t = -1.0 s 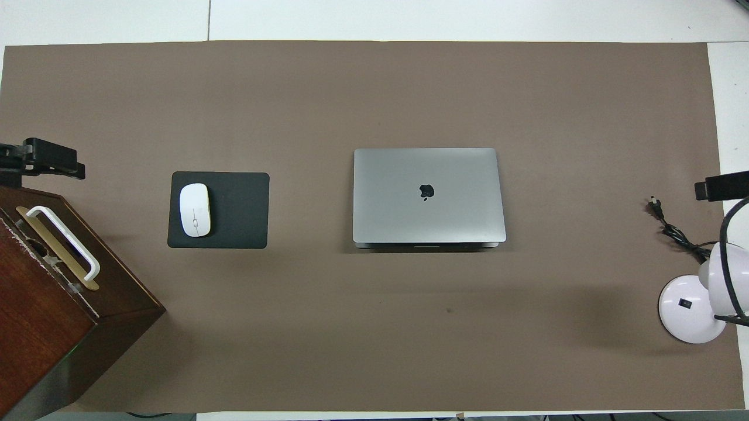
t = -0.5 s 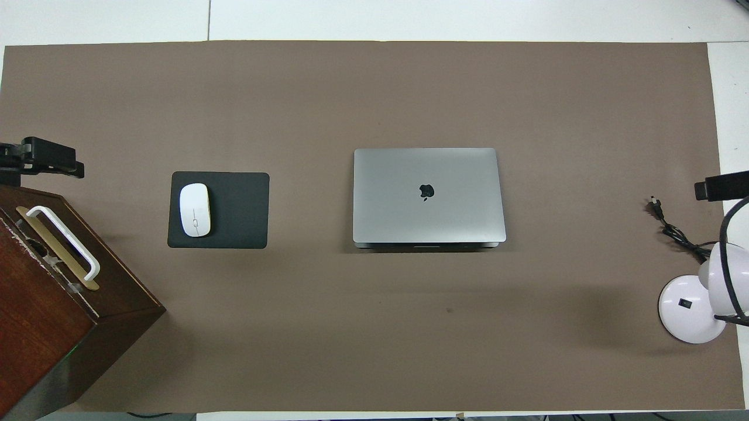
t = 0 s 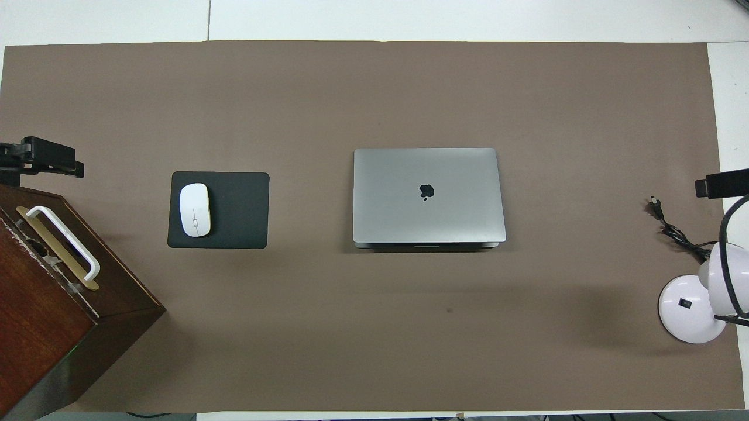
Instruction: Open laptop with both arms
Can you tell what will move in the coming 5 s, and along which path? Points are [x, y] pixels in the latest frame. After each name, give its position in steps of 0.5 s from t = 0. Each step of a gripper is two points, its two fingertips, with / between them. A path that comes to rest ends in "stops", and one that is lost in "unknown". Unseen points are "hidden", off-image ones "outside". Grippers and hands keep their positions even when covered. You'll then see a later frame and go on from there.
left gripper: outside outside outside outside [99, 154]/[101, 165] [205, 214]/[213, 221] [267, 246]/[276, 251] [314, 257]/[322, 262] [330, 257]/[337, 262] [343, 252]/[350, 257] [355, 245]/[362, 249]
right gripper: outside outside outside [616, 160]/[619, 149] [537, 208]/[542, 198] [480, 251]/[487, 242] [459, 269]/[467, 260] [462, 261]/[470, 253] [468, 245]/[476, 238] [474, 235]/[482, 228] [473, 230]/[481, 223]

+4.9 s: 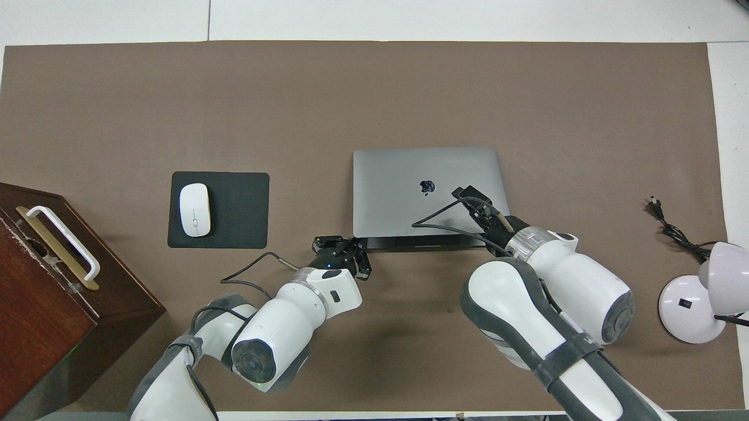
silver laptop: [429, 198] [429, 198] [431, 197] [431, 190] [431, 181] stops
left gripper: [355, 246]/[362, 250] [358, 243]/[365, 247] [358, 243]/[365, 247] [358, 243]/[365, 247] [358, 243]/[365, 247] [358, 243]/[365, 247] [357, 239]/[364, 244] [340, 230]/[347, 235] [282, 219]/[289, 225] [203, 213]/[208, 222] [96, 201]/[98, 211]
right gripper: [473, 230]/[481, 223] [472, 228]/[480, 221] [465, 206]/[473, 199] [460, 161]/[469, 154] [458, 123]/[468, 116] [453, 122]/[463, 114] [409, 151]/[418, 140] [522, 59]/[528, 45] [631, 72]/[633, 57] [690, 123]/[690, 110] [731, 175]/[731, 164]

